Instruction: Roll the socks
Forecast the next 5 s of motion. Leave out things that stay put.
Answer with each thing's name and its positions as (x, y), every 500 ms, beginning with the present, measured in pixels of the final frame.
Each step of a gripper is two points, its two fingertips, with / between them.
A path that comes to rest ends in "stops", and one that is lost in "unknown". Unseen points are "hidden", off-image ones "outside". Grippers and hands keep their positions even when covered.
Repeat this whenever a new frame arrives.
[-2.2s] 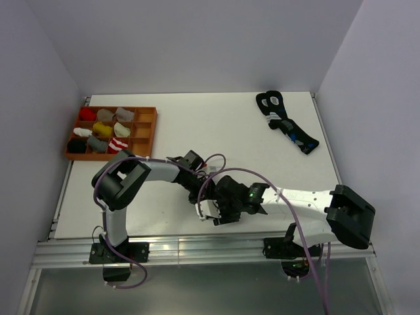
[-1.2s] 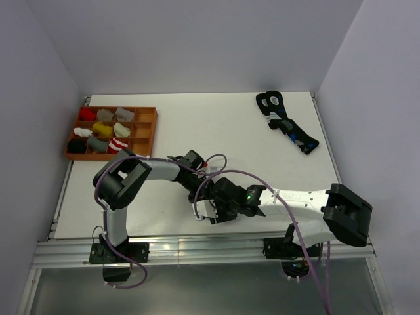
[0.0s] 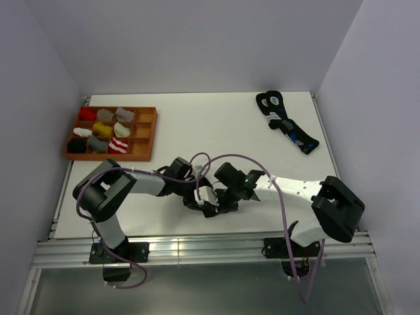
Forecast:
plain black sock pair: (212, 197) (214, 198) (215, 199) (216, 200) (216, 200) (216, 201) (217, 201) (217, 202) stops
robot's left gripper: (208, 210)/(210, 209) (203, 203)/(206, 202) (203, 208)/(207, 209) (206, 200)/(213, 205) (213, 203)/(219, 208) (213, 204)/(219, 208) (217, 209)/(217, 209) (218, 213)/(218, 213) stops
robot's right gripper: (220, 211)/(220, 209) (223, 214)/(223, 212) (220, 208)/(220, 207) (220, 209)/(221, 208) (220, 209)/(220, 208) (220, 209)/(220, 208) (221, 212)/(222, 210) (221, 199)/(223, 196) (215, 191)/(220, 185) (208, 186)/(214, 180) (211, 188)/(213, 186)

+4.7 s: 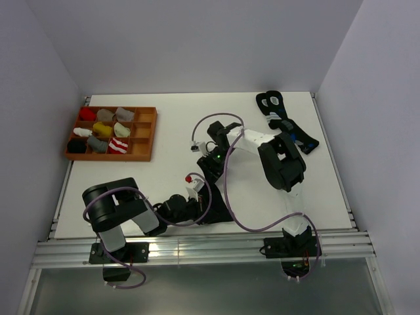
plain black sock pair: (216, 205) (216, 204) (217, 200) (220, 196) (221, 196) (221, 196) (221, 196) (220, 196) (218, 196) (214, 195) (212, 195)
robot's left gripper: (220, 216)/(220, 216) (220, 216)/(220, 216) (218, 214)/(218, 214) (222, 209)/(222, 209) (222, 209)/(222, 209) (220, 208)/(220, 208) (219, 208)/(219, 208) (218, 209)/(218, 209) (214, 208)/(215, 207) (203, 198)/(205, 197) (190, 205)/(191, 205)
robot's right gripper: (208, 188)/(213, 183) (213, 187)/(213, 187) (221, 182)/(221, 181) (223, 177)/(225, 174) (235, 168)/(238, 163) (240, 199)/(240, 187) (232, 219)/(228, 205) (227, 217)/(224, 206) (220, 212)/(219, 208) (219, 211)/(219, 208) (218, 208)/(218, 206)

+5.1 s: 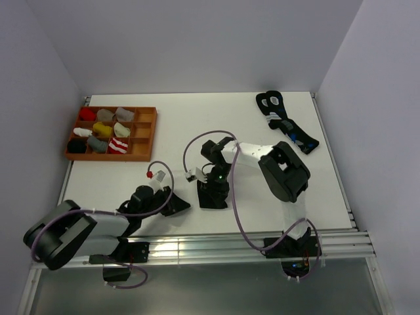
plain black sock pair: (211, 196) (211, 194) (211, 194) (211, 194) (211, 195) (210, 196) (209, 198) (207, 202) (202, 204) stops
robot's left gripper: (188, 205)/(190, 204) (193, 201)/(197, 202) (201, 191)/(207, 195) (202, 192)/(209, 197) (205, 198)/(211, 202) (210, 202)/(210, 202) (209, 206)/(209, 206) (207, 210)/(207, 210) (204, 213)/(204, 213) stops
robot's right gripper: (218, 206)/(218, 204) (218, 204)/(218, 202) (218, 204)/(218, 203) (218, 204)/(218, 203) (218, 205)/(218, 204) (218, 206)/(219, 204) (221, 189)/(224, 183) (232, 200)/(232, 188) (224, 219)/(221, 205) (219, 221)/(215, 209) (217, 223)/(213, 211)

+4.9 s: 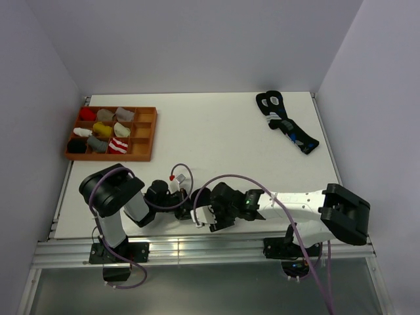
plain black sock pair: (201, 205) (200, 206) (200, 207) (199, 207) (200, 209) (205, 209) (208, 209) (209, 209) (211, 209) stops
robot's left gripper: (204, 215)/(204, 215) (204, 216)/(204, 216) (203, 214)/(203, 214) (196, 206)/(197, 206) (183, 200)/(185, 200) (193, 209)/(197, 211) (203, 202)/(209, 206) (206, 206)/(212, 210) (213, 210)/(213, 210) stops
robot's right gripper: (217, 223)/(214, 211) (210, 219)/(208, 211) (211, 216)/(210, 213) (208, 212)/(207, 210) (211, 214)/(211, 213) (213, 214)/(213, 213) (216, 213)/(217, 212) (217, 213)/(218, 212) (219, 214)/(220, 212) (217, 201)/(220, 194) (227, 188)/(230, 179)

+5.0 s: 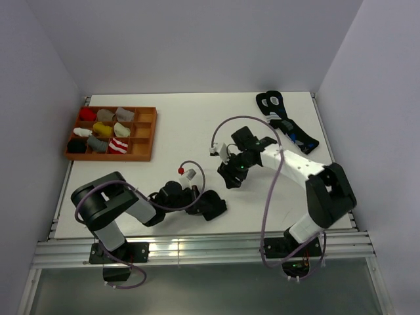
robot's left gripper: (213, 208)/(213, 208) (212, 207)/(212, 207) (211, 207)/(211, 207) (212, 207)/(212, 207) (210, 207)/(210, 207) (202, 202)/(202, 202) (198, 203)/(198, 203) (190, 201)/(192, 201) (196, 205)/(202, 207) (206, 201)/(212, 204) (207, 202)/(212, 205)
robot's right gripper: (227, 187)/(231, 178) (232, 205)/(231, 192) (225, 217)/(220, 202) (222, 214)/(218, 202) (217, 209)/(216, 204) (212, 206)/(211, 202) (209, 206)/(209, 204) (218, 209)/(218, 208) stops

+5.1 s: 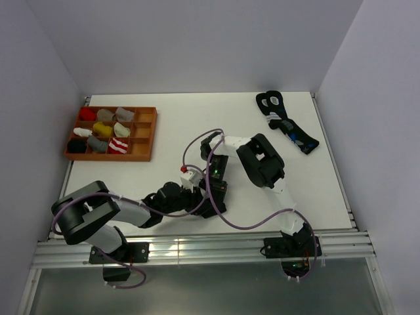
plain black sock pair: (213, 207) (214, 206) (215, 205) (216, 203) (217, 202) (217, 202) (217, 202) (216, 201) (213, 200) (209, 197) (207, 195)
robot's left gripper: (209, 203)/(212, 205) (214, 204)/(214, 204) (213, 202)/(213, 202) (214, 200)/(214, 200) (216, 200)/(216, 200) (217, 200)/(217, 200) (217, 200)/(217, 200) (217, 200)/(217, 200) (213, 199)/(213, 199) (190, 196)/(192, 195) (195, 203)/(197, 201)
robot's right gripper: (219, 209)/(220, 208) (221, 210)/(222, 208) (220, 202)/(223, 195) (226, 194)/(229, 184) (238, 201)/(238, 187) (233, 210)/(229, 194) (227, 211)/(223, 197) (223, 208)/(220, 198) (219, 206)/(217, 200) (213, 204)/(212, 198) (207, 199)/(207, 194)

